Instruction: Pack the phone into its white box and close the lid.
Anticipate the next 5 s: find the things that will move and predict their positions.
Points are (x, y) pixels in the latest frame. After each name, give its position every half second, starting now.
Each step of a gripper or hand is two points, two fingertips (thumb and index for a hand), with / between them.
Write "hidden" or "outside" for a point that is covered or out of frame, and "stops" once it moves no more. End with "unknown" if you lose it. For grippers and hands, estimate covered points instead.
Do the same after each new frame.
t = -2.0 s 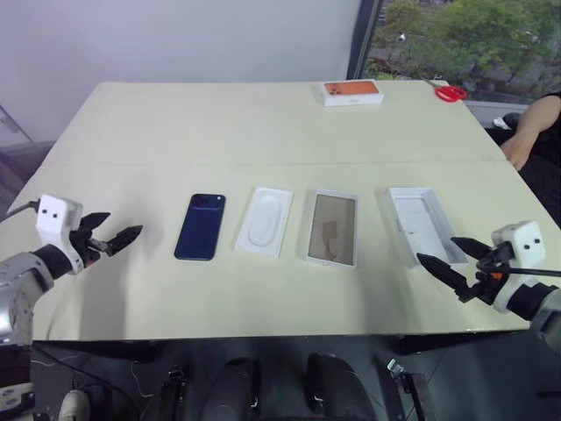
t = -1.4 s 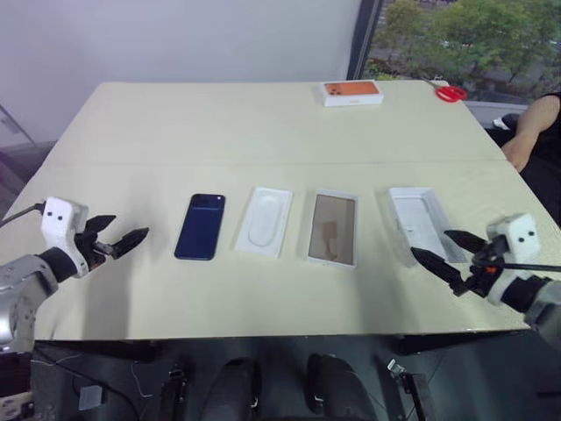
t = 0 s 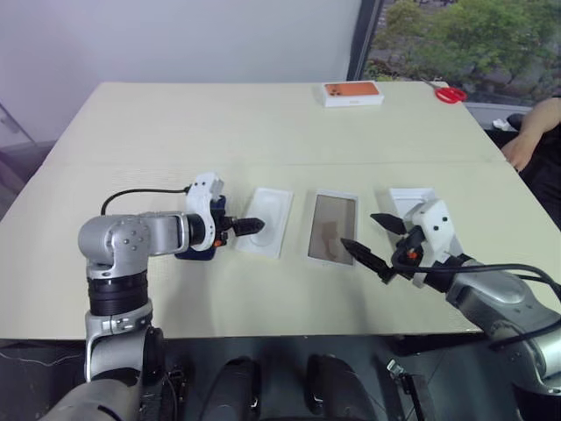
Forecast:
white moulded insert tray: (265, 221) (266, 221) (269, 222) (276, 220) (286, 199) (330, 211) (338, 217) (335, 226) stops
left gripper: (259, 225)/(265, 224) (262, 232)/(268, 230) (256, 235)/(260, 232) (256, 236)/(259, 234) (265, 216)/(267, 214) (308, 223)/(310, 222) (317, 225)/(321, 223) (312, 221)/(320, 221) (284, 203)/(292, 205) (264, 218)/(278, 240) (263, 227)/(278, 253)
right gripper: (340, 239)/(370, 215) (345, 240)/(376, 216) (345, 240)/(375, 216) (344, 251)/(373, 224) (357, 256)/(386, 228) (365, 260)/(395, 232) (366, 258)/(396, 231) (362, 251)/(390, 227) (353, 226)/(367, 214) (337, 211)/(342, 207) (334, 205)/(337, 202)
human hand: (503, 154)/(515, 171) (508, 156)/(520, 172) (507, 156)/(519, 174) (509, 160)/(522, 179) (511, 163)/(526, 183) (508, 160)/(521, 178) (509, 159)/(522, 177) (509, 159)/(522, 178) (506, 159)/(519, 176) (508, 159)/(521, 177) (504, 156)/(517, 174)

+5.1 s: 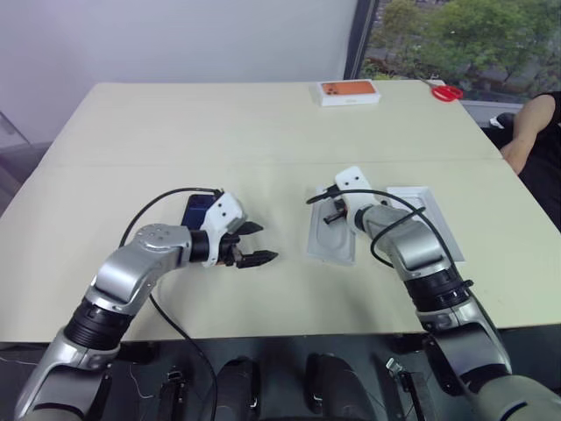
dark blue phone: (196, 228) (196, 228) (196, 228) (200, 226) (198, 227) (195, 228) (198, 227) (204, 224) (210, 222) (218, 217) (231, 210)
white moulded insert tray: (332, 225) (330, 223) (333, 228) (345, 239) stops
white box base with brown interior: (332, 226) (330, 225) (333, 230) (345, 240) stops
left gripper: (264, 228)/(279, 254) (266, 228)/(280, 254) (262, 228)/(277, 254) (261, 228)/(275, 253) (224, 210)/(243, 226) (174, 202)/(191, 201) (180, 222)/(189, 218) (198, 228)/(206, 224) (215, 233)/(224, 230) (221, 233)/(229, 229) (226, 231)/(233, 227)
right gripper: (334, 204)/(337, 202) (328, 224)/(330, 221) (324, 251)/(326, 248) (337, 261)/(338, 258) (304, 236)/(306, 233) (252, 233)/(254, 231) (232, 232)/(234, 229) (228, 235)/(230, 232) (224, 238)/(225, 235) (237, 235)/(238, 232) (260, 228)/(262, 225)

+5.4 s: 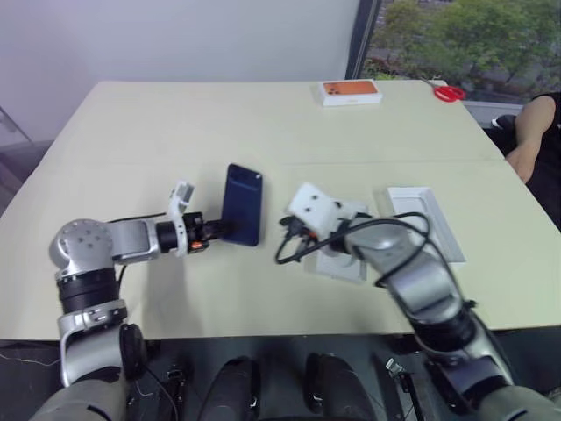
dark blue phone: (242, 204) (292, 208) (325, 224) (348, 236) (351, 240) stops
left gripper: (231, 229)/(236, 225) (285, 230)/(291, 227) (318, 243)/(324, 241) (339, 252)/(350, 249) (339, 249)/(368, 240) (311, 225)/(330, 215) (287, 220)/(289, 220) (291, 242)/(291, 244) (291, 255)/(292, 257) (291, 256)/(292, 259) (291, 249)/(292, 252)
right gripper: (279, 223)/(280, 220) (340, 229)/(341, 226) (379, 236)/(381, 233) (403, 240)/(405, 238) (403, 240)/(404, 238) (400, 239)/(402, 237) (390, 243)/(392, 241) (368, 261)/(369, 258) (353, 275)/(355, 272) (354, 274)/(356, 271) (365, 253)/(366, 250)

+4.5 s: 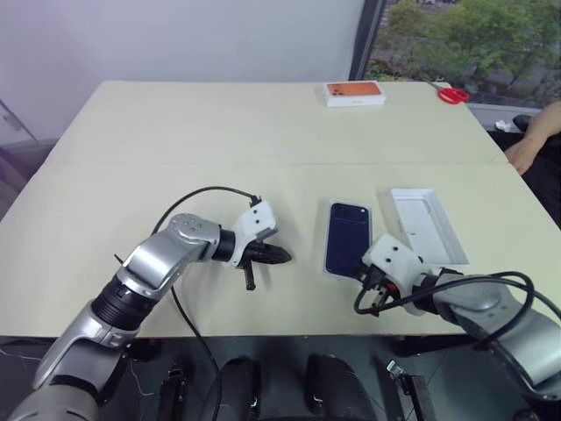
white box lid with blue phone picture: (428, 227) (428, 227) (428, 227) (428, 227) (428, 227) (428, 227) (425, 227) (423, 226) (385, 225) (338, 222) (313, 222)
left gripper: (291, 256)/(292, 259) (291, 249)/(292, 252) (305, 246)/(306, 248) (315, 254)/(316, 257) (328, 264)/(329, 267) (296, 242)/(297, 245) (295, 245)/(296, 247) (300, 256)/(301, 259) (291, 246)/(292, 248) (279, 232)/(279, 235) (283, 224)/(283, 226)
right gripper: (354, 274)/(356, 271) (365, 253)/(366, 250) (402, 255)/(406, 249) (402, 237)/(410, 234) (396, 237)/(404, 235) (402, 237)/(409, 239) (396, 240)/(400, 240) (401, 242)/(404, 242) (363, 233)/(367, 235) (319, 227)/(322, 228) (300, 216)/(305, 219)
human hand: (508, 156)/(520, 175) (510, 160)/(524, 180) (513, 165)/(529, 187) (509, 162)/(524, 182) (509, 159)/(522, 176) (508, 158)/(522, 176) (509, 160)/(524, 179) (513, 166)/(529, 186) (509, 163)/(524, 183) (504, 158)/(518, 177) (501, 155)/(515, 173)

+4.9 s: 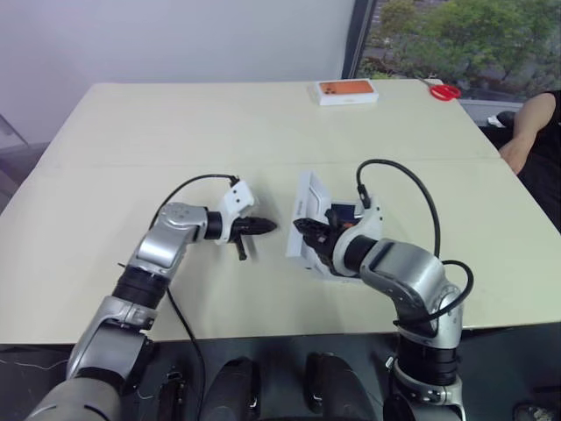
white box lid with blue phone picture: (311, 222) (319, 224) (342, 237) (343, 238) (346, 239) (351, 239) (351, 239) (354, 239) (360, 239) stops
left gripper: (277, 225)/(277, 227) (309, 220)/(309, 223) (340, 224)/(340, 226) (286, 218)/(286, 220) (312, 241)/(312, 244) (325, 237)/(325, 239) (329, 234)/(329, 236) (319, 239)/(319, 241) (330, 235)/(330, 237) (325, 232)/(325, 234) (330, 242)/(330, 245)
right gripper: (293, 222)/(296, 224) (327, 192)/(339, 203) (373, 193)/(380, 196) (392, 219)/(398, 222) (384, 239)/(386, 236) (378, 243)/(380, 240) (382, 243)/(383, 241) (383, 242)/(385, 239) stops
human hand: (501, 155)/(515, 173) (501, 154)/(515, 173) (501, 155)/(515, 174) (506, 161)/(521, 180) (513, 165)/(530, 187) (516, 168)/(534, 190) (513, 164)/(529, 184) (512, 162)/(526, 180) stops

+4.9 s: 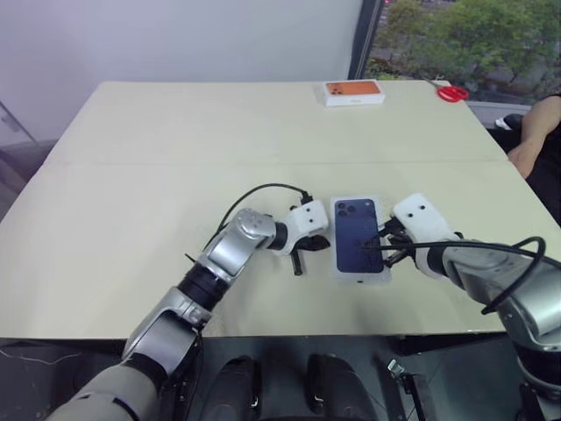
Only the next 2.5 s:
white box base with brown interior: (360, 244) (363, 243) (366, 243) (372, 243) (374, 244) hidden
white box lid with blue phone picture: (359, 239) (362, 238) (365, 238) (370, 239) stops
left gripper: (330, 243)/(330, 246) (332, 240)/(332, 242) (335, 237)/(335, 239) (343, 235)/(343, 238) (348, 214)/(348, 216) (353, 208)/(353, 211)
right gripper: (386, 240)/(387, 238) (388, 239)/(389, 236) (390, 237)/(391, 235) (388, 241)/(390, 238) (389, 239)/(391, 236) (383, 253)/(385, 250)

